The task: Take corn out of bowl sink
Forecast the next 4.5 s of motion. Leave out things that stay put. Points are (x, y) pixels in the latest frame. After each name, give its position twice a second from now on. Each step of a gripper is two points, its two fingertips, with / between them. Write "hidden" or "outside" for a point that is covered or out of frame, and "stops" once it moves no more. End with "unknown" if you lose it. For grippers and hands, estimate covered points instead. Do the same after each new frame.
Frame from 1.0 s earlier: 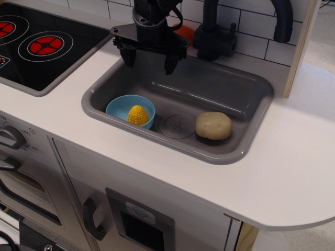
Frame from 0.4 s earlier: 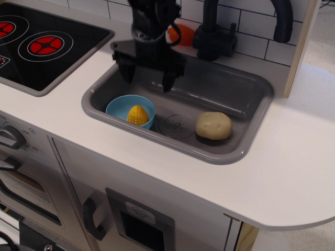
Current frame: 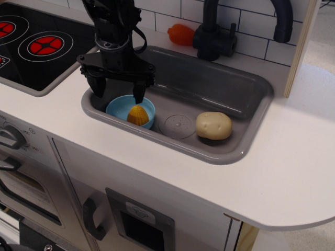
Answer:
yellow toy corn: (138, 116) (138, 116) (138, 116) (132, 116) (128, 117) (136, 99) (144, 82) (168, 90) (178, 97) (176, 99)
black robot gripper: (99, 97)/(138, 104) (107, 110)/(146, 114) (105, 110)/(144, 112) (110, 112)/(140, 114) (114, 117)/(137, 118) (123, 99)/(146, 99) (132, 81)/(155, 79) (159, 88)/(179, 87) (172, 94)/(197, 92) (166, 94)/(199, 93)

